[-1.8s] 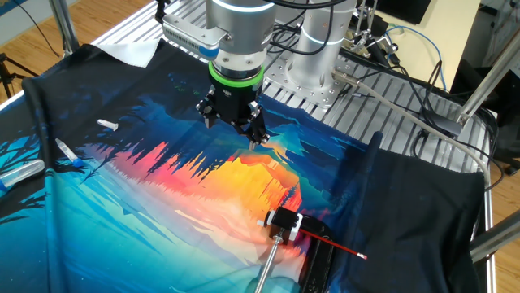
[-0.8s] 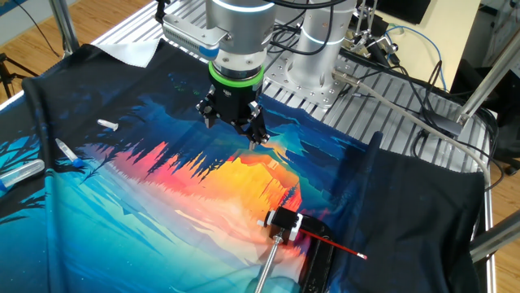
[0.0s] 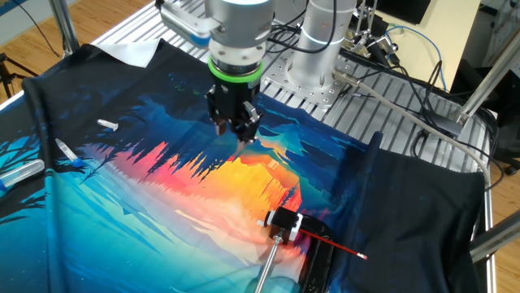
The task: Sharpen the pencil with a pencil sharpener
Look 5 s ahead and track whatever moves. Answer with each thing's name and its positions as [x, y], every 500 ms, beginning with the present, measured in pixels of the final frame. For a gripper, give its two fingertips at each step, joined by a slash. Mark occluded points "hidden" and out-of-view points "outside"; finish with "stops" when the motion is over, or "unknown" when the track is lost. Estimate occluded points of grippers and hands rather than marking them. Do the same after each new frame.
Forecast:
gripper: [244, 146]/[220, 130] [235, 143]/[229, 137] [233, 142]/[233, 142] [235, 152]/[235, 152] [235, 168]/[235, 168] [234, 178]/[234, 178] [232, 185]/[232, 185] stops

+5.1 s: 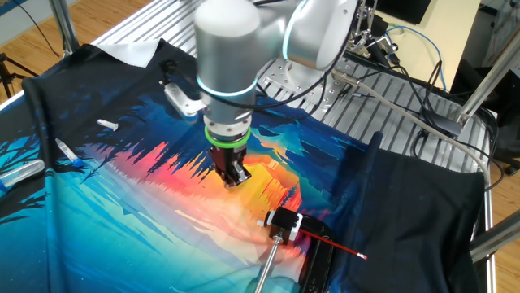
gripper: [230, 186]/[230, 186] [230, 191]/[230, 191] [233, 178]/[233, 178] [236, 180]/[236, 180] [240, 185]/[239, 179] [246, 191]/[249, 184] [255, 199]/[259, 193] [258, 210]/[263, 204] [257, 213]/[261, 207] [256, 217]/[261, 210] [257, 220]/[262, 213]

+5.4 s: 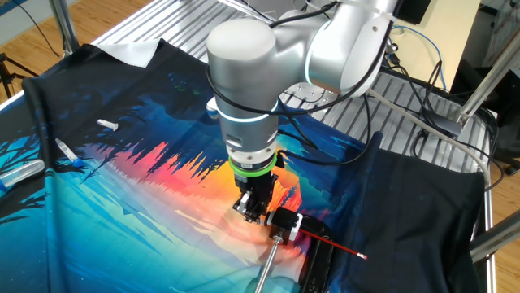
gripper: [257, 221]/[262, 214] [258, 221]/[262, 214] [258, 222]/[262, 216] [259, 222]/[262, 217] [260, 221]/[261, 218] [261, 219]/[263, 217] [265, 217]/[266, 214] [265, 218]/[266, 215] [264, 218]/[266, 216] [266, 216]/[267, 214] [270, 210]/[271, 207]

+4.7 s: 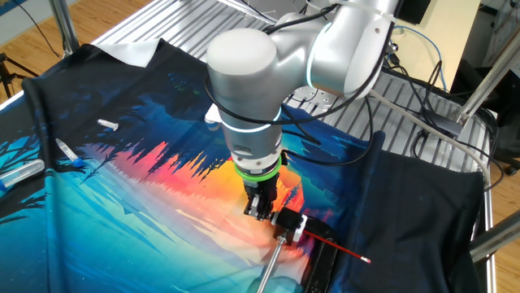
gripper: [267, 216]/[268, 213] [270, 209]/[271, 206] [271, 207]/[271, 204] [271, 206]/[271, 203] [271, 202]/[272, 199] [270, 202]/[270, 199] [268, 204]/[268, 201] [264, 207]/[265, 204] [259, 211]/[260, 208] [259, 212]/[260, 209] [257, 216]/[258, 212]

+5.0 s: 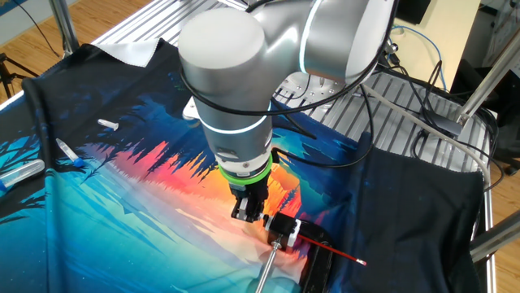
gripper: [257, 215]/[258, 212] [256, 219]/[257, 215] [255, 222]/[257, 219] [255, 227]/[256, 224] [255, 230]/[256, 227] [257, 231]/[258, 228] [259, 229]/[260, 226] [262, 226]/[263, 223] [264, 224]/[265, 221] [265, 224]/[266, 221] [265, 227]/[268, 216]

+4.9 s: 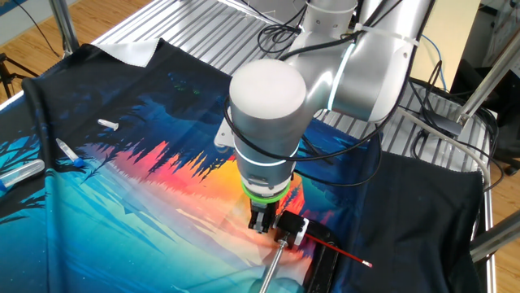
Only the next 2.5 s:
gripper: [265, 224]/[267, 219] [265, 229]/[269, 212] [266, 227]/[271, 203] [264, 216]/[267, 190] [268, 190]/[266, 173] [269, 164]/[268, 163]

